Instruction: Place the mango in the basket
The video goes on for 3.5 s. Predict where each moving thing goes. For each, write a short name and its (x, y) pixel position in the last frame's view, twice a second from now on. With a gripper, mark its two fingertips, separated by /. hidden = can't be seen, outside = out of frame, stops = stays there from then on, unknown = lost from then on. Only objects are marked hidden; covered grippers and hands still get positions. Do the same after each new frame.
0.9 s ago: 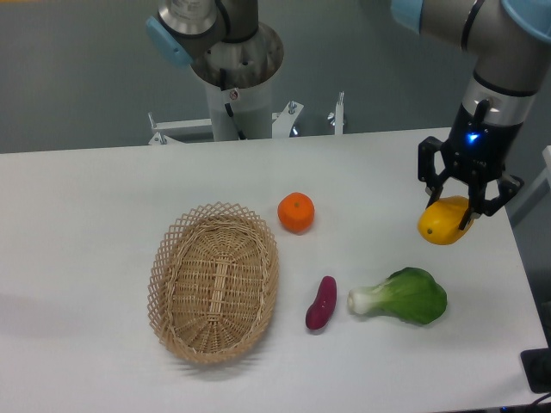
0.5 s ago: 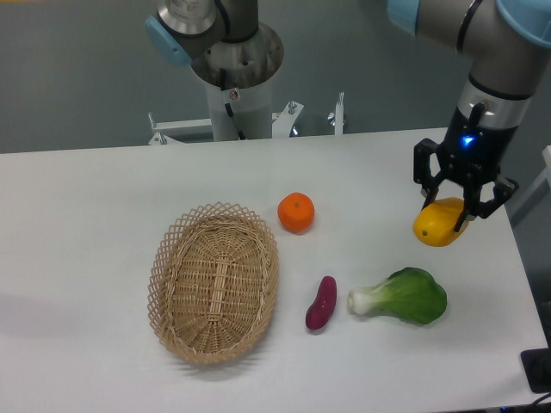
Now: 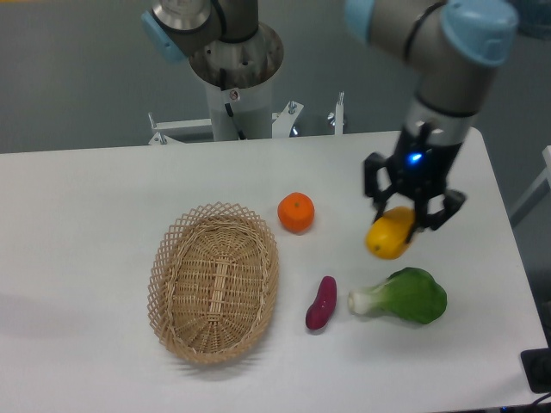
yellow mango: (391, 232) (296, 269) (230, 287) (216, 291) (205, 293) stops
gripper: (410, 235)/(383, 220) (312, 273)/(286, 262) (239, 288)/(217, 277) (214, 296)/(194, 284) (217, 301)/(187, 281) (231, 320)/(191, 296) (318, 304)/(271, 279) (398, 260)/(347, 230)

